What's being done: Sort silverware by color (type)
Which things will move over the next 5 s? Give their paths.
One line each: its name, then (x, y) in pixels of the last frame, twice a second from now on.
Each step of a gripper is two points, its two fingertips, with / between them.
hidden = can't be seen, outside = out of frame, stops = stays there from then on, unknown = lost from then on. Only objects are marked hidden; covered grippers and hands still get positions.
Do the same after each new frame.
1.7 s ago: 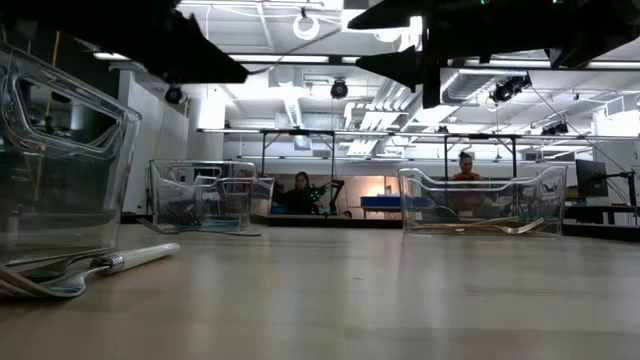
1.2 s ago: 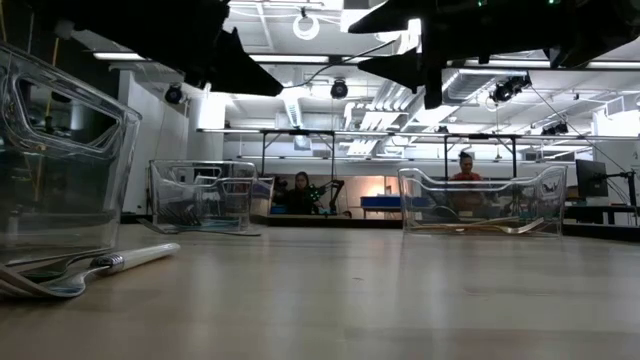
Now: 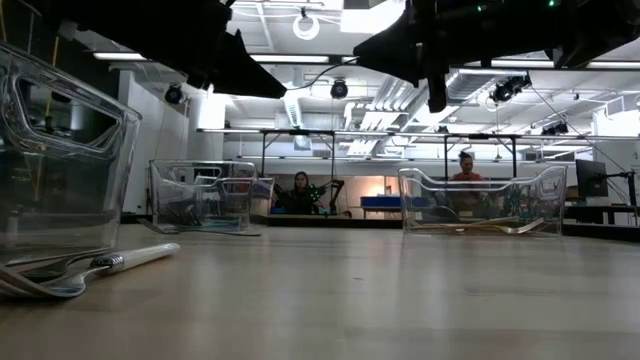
black fork: (330, 69) (335, 83) (342, 97) (360, 102) (348, 94) hidden hidden hidden hidden hidden hidden
robot's left gripper: (282, 92)/(285, 91) (282, 92)/(285, 91) (274, 96)/(278, 95) (214, 62)/(216, 58) (182, 4)/outside (195, 23)/(182, 9) (195, 24)/(182, 9) (195, 24)/(182, 9) (195, 24)/(182, 9) (195, 24)/(182, 9) (197, 28)/(185, 14)
robot's right gripper: (354, 53)/(356, 61) (356, 60)/(359, 67) (360, 69)/(360, 70) (377, 71)/(377, 71) (366, 59)/(366, 60) (363, 45)/(363, 45) outside outside outside outside outside

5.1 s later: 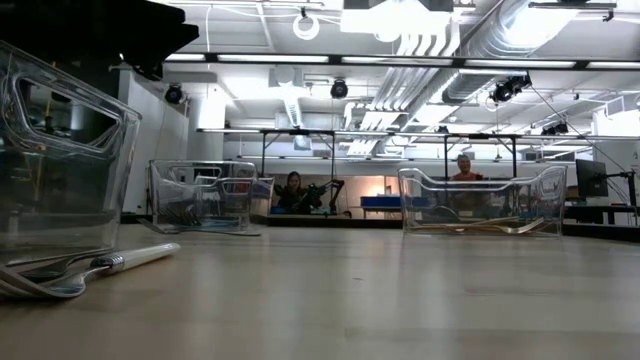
white-handled fork: (92, 268) (92, 268) (92, 268) (92, 268) (92, 268) (92, 268) (92, 268) (92, 268) (100, 266) (132, 262) (240, 255)
robot's left gripper: (197, 29)/(185, 16) (201, 35)/(191, 22) (204, 44)/(197, 30) (205, 32)/(197, 17) (205, 32)/(197, 18) (205, 33)/(197, 19) stops
robot's right gripper: outside outside/(387, 5) (316, 18)/(318, 23) (313, 19)/(314, 25) (290, 68)/(286, 76) (166, 191)/(165, 189) (135, 207)/(135, 207) (119, 219)/(119, 219) (141, 243)/(141, 243) (190, 264)/(190, 264) (277, 266)/(277, 266)

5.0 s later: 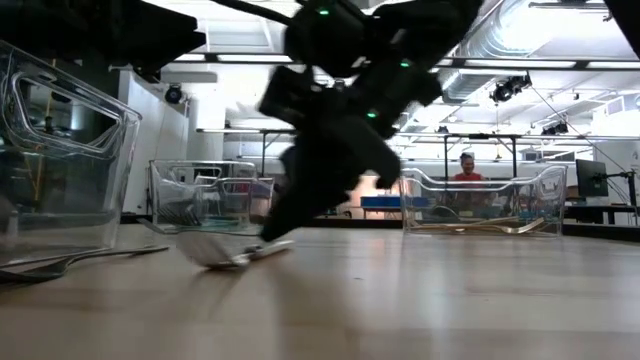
white-handled fork: (240, 255) (354, 247) stops
silver metal fork: (68, 262) (68, 262) (68, 262) (68, 262) (68, 262) (68, 262) (68, 262) (98, 263) (178, 258) (281, 249) (319, 248)
robot's right gripper: (277, 266)/(277, 266) (353, 211)/(353, 211) (304, 163)/(304, 163) (192, 199)/(192, 199) (146, 220)/(146, 220) (122, 226)/(122, 226) (135, 234)/(135, 234) (156, 255)/(156, 255) (249, 276)/(249, 276) (317, 268)/(317, 268) (341, 262)/(341, 262)

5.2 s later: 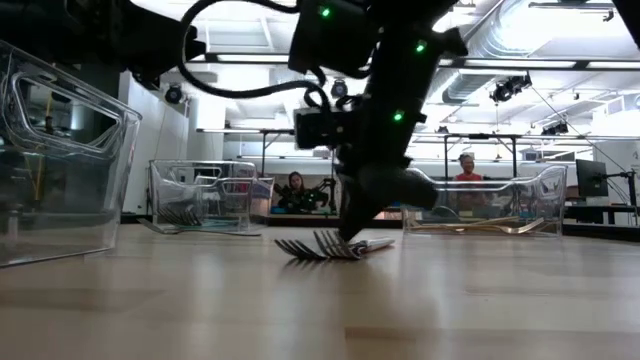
silver metal fork: (324, 248) (322, 248) (322, 248) (322, 248) (322, 248) (322, 248) (322, 248) (322, 248) (318, 247) (312, 246) (292, 243)
robot's right gripper: (342, 241)/(342, 241) (381, 230)/(381, 230) (371, 102)/(371, 102) (364, 97)/(364, 97) (364, 96)/(364, 96) (356, 69)/(355, 72) (314, 175)/(314, 172) (302, 141)/(300, 143) (333, 246)/(320, 232) (321, 251)/(321, 242) (306, 246)/(312, 244)

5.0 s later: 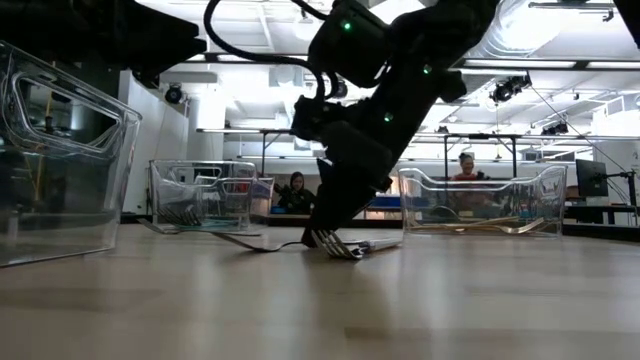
white-handled fork: (358, 247) (358, 247) (382, 248) (407, 249) stops
silver metal fork: (292, 243) (292, 243) (292, 238) (297, 227) (292, 208) (294, 225) (281, 238) (277, 241) (277, 241) (277, 241) (282, 241)
robot's right gripper: (306, 246)/(312, 244) (309, 271)/(309, 263) (313, 271)/(313, 270) (309, 242)/(309, 242) (303, 204)/(303, 204) (333, 75)/(333, 75) (321, 75)/(321, 75) (289, 92)/(289, 94) (309, 188)/(291, 179) (306, 243)/(278, 234) (305, 257)/(291, 253)

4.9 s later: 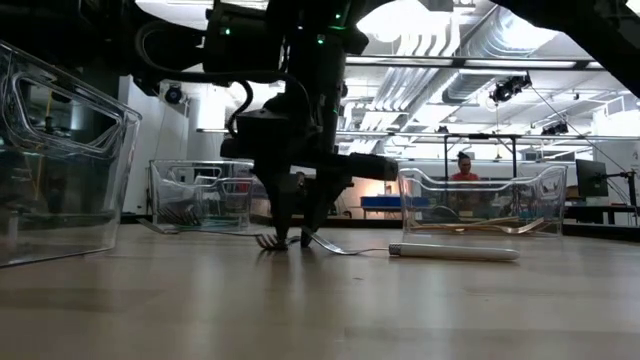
silver metal fork: (280, 241) (291, 241) (296, 241) (298, 241) (338, 228) (358, 223) (374, 177) (320, 106) stops
robot's left gripper: (208, 53)/(202, 39) (208, 58)/(202, 45) (208, 57)/(202, 44) (208, 56)/(203, 44) (199, 43)/(192, 28) (188, 40)/(180, 25) (185, 45)/(179, 30) (200, 50)/(195, 35) (208, 69)/(204, 57) stops
robot's right gripper: (304, 251)/(284, 244) (313, 272)/(306, 270) (317, 268)/(317, 268) (319, 263)/(319, 263) (343, 229)/(343, 229) (360, 226)/(360, 226) (362, 181)/(362, 181) (318, 99)/(318, 99) stops

